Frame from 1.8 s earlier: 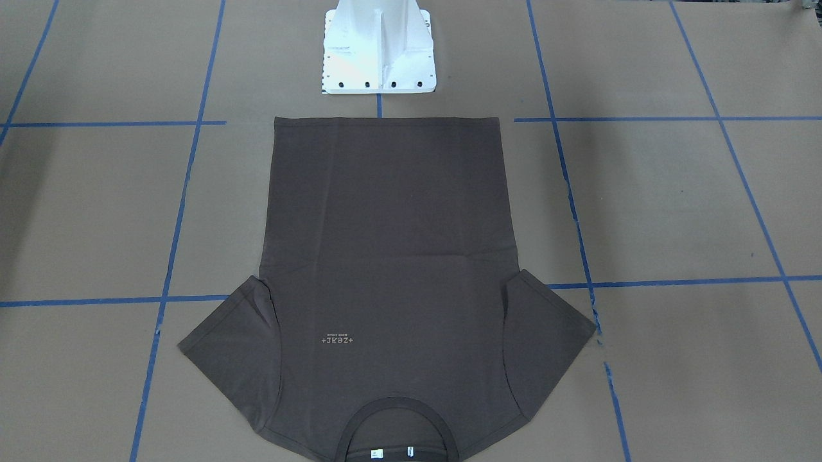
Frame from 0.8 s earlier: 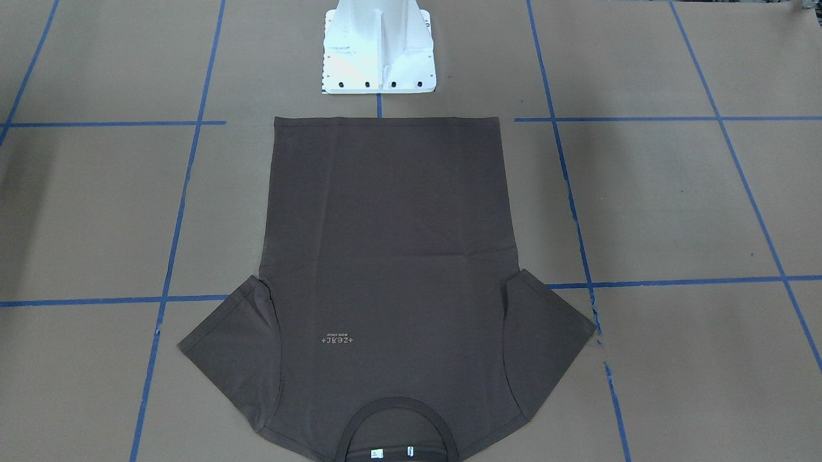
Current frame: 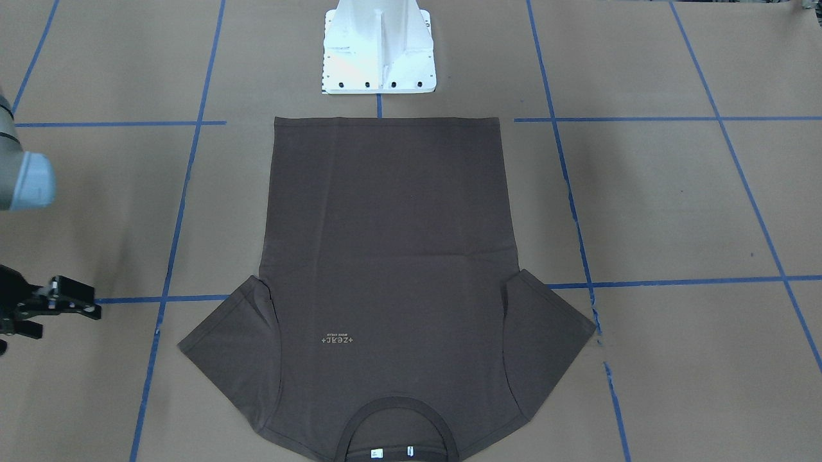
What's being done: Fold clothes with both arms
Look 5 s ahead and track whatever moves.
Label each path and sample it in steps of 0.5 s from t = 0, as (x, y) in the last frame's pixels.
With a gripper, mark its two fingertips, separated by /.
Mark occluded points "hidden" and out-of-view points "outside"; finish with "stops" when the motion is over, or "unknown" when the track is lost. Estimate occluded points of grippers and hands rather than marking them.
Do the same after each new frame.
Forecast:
robot's right gripper: (92, 312)/(37, 330) (164, 337)/(110, 352) (208, 342)/(156, 354) (210, 345)/(159, 355) (208, 342)/(162, 351) (203, 344)/(177, 349) (197, 346)/(195, 346) (236, 342)/(235, 342) (315, 336)/(314, 337) (337, 330)/(313, 340) (333, 315)/(283, 329)

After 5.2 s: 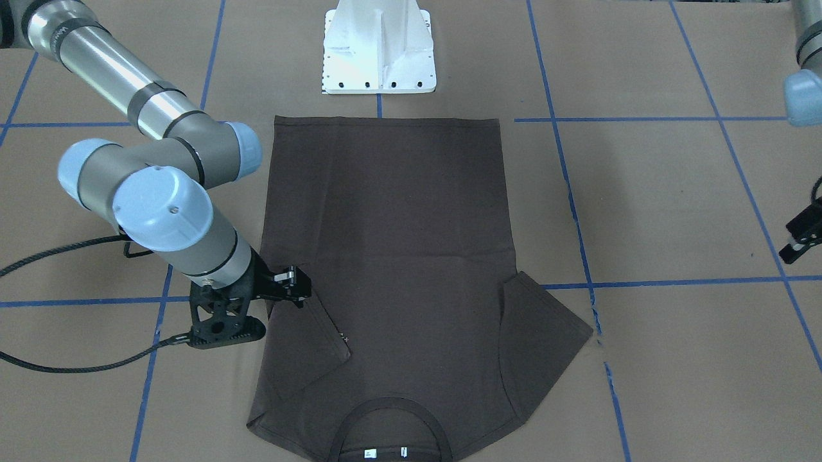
robot's left gripper: outside/(787, 258) (676, 285)/(630, 288) (611, 313)/(570, 320) (616, 328)/(574, 336) (608, 329)/(568, 338) (603, 327)/(563, 335) (598, 328)/(563, 334) (589, 331)/(569, 334) (574, 331)/(573, 331) (523, 336)/(521, 336) (446, 345)/(444, 345)
robot's right gripper: (305, 305)/(253, 315) (244, 264)/(187, 268) (231, 245)/(175, 251) stops

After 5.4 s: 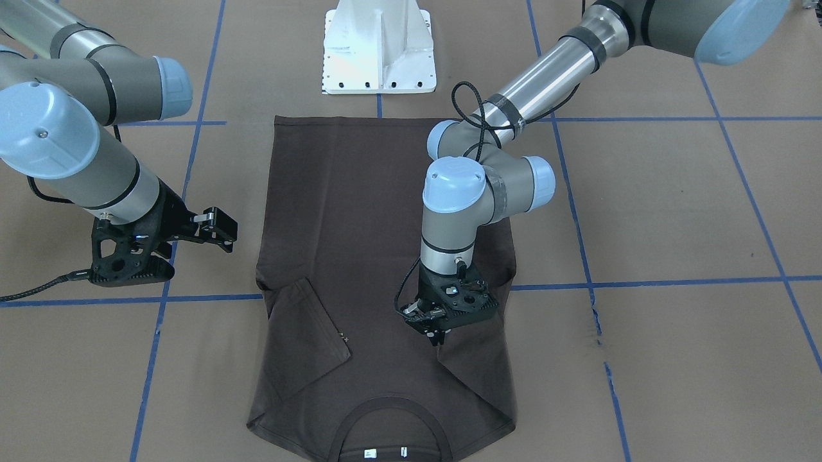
robot's left gripper: (441, 338)/(427, 341) (455, 309)/(409, 316) (507, 246)/(458, 247) (520, 227)/(470, 226) (521, 225)/(471, 225) (521, 225)/(471, 224) (521, 225)/(471, 224) (524, 223)/(475, 223) (523, 159)/(483, 165) (494, 113)/(462, 126) (503, 113)/(472, 127)
robot's right gripper: (229, 248)/(173, 253) (228, 239)/(174, 244) (264, 190)/(219, 193) (292, 139)/(252, 138) (296, 127)/(257, 125) (298, 124)/(262, 122) (285, 126)/(277, 125) (284, 121)/(283, 121) (287, 117)/(286, 117) stops

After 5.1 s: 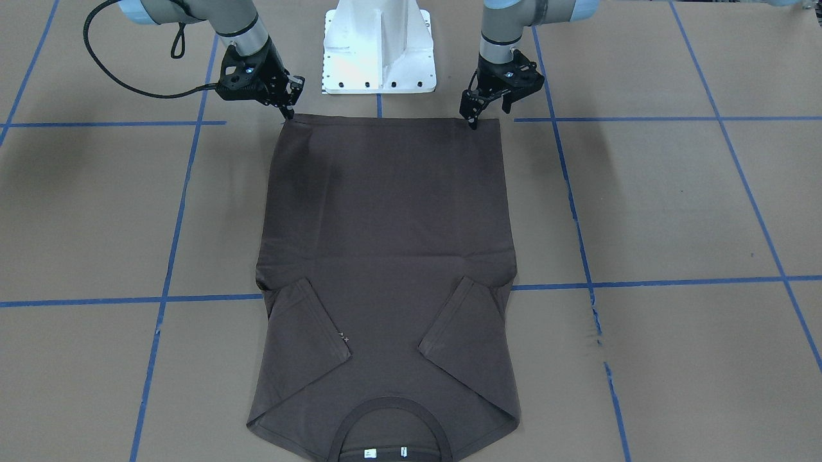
dark brown T-shirt: (385, 290) (385, 290) (385, 290) (387, 288) (388, 279) (381, 232) (379, 212) (382, 217) (384, 223) (389, 236) (390, 246)
robot's left gripper: (504, 113)/(473, 128) (504, 116)/(476, 130) (503, 118)/(478, 130) (488, 125)/(487, 125) (481, 117)/(480, 117) (463, 76)/(462, 76) (450, 7)/(449, 7) (461, 31)/(459, 31) (485, 84)/(484, 85) (507, 159)/(506, 159) (533, 238)/(532, 238)
robot's right gripper: (291, 117)/(290, 117) (291, 118)/(290, 118) (290, 119)/(289, 119) (288, 121)/(287, 121) (283, 118)/(281, 118) (266, 77)/(265, 77) (256, 34)/(255, 34) (264, 78)/(263, 79) (258, 145)/(256, 146) (259, 217)/(258, 218) (261, 289)/(259, 289)

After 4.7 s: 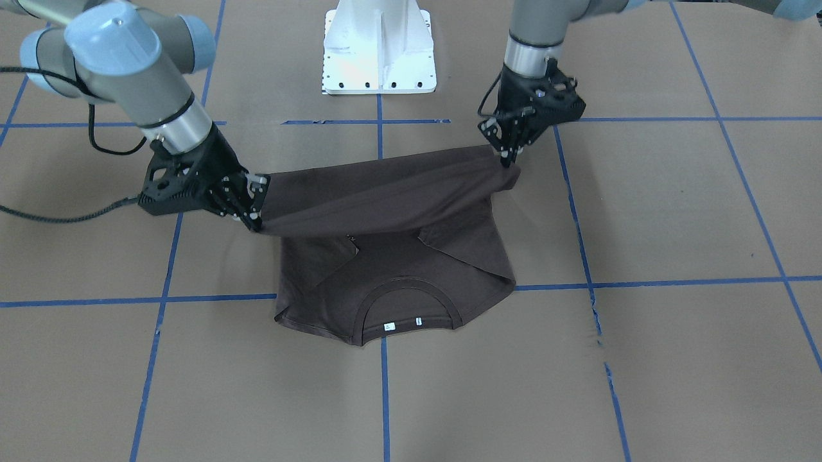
dark brown T-shirt: (390, 240) (390, 249) (391, 255) (392, 256) (393, 258) (393, 258) (393, 258) (393, 258) (393, 258) (393, 258) (379, 245)
robot's left gripper: (511, 190)/(510, 191) (542, 253)/(541, 253) (538, 266)/(537, 266) (532, 265)/(529, 266) (553, 253)/(514, 261) (554, 224)/(508, 233) (550, 217)/(503, 226) (549, 214)/(501, 222) stops
robot's right gripper: (259, 245)/(257, 246) (256, 307)/(255, 307) (255, 324)/(254, 324) (264, 319)/(261, 319) (275, 293)/(237, 298) (287, 241)/(244, 247) (292, 228)/(257, 231) (277, 227)/(263, 228) (272, 218)/(257, 219) (277, 210)/(263, 211) (271, 204)/(271, 204)

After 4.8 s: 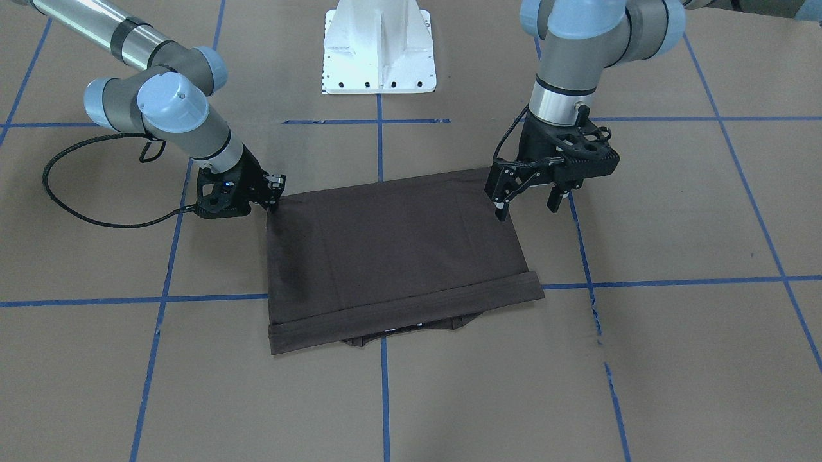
dark brown T-shirt: (393, 258) (357, 226) (321, 195) (304, 180) (304, 180) (304, 180) (304, 180) (305, 180) (312, 184) (330, 202) (359, 233)
robot's left gripper: (550, 211)/(502, 219) (548, 209)/(501, 216) (541, 202)/(494, 209) (487, 165)/(449, 177) (454, 144)/(426, 161) (448, 149)/(423, 167) (441, 143)/(418, 160) (431, 144)/(421, 151) (431, 150)/(430, 150) (468, 196)/(468, 196) (495, 303)/(495, 303)
robot's right gripper: (276, 208)/(270, 208) (253, 181)/(252, 181) (227, 94)/(226, 94) (250, 82)/(223, 91) (258, 100)/(217, 114) (258, 105)/(217, 119) (257, 107)/(216, 121) (256, 108)/(215, 122) (253, 109)/(212, 123) (247, 112)/(205, 125) (246, 114)/(204, 127)

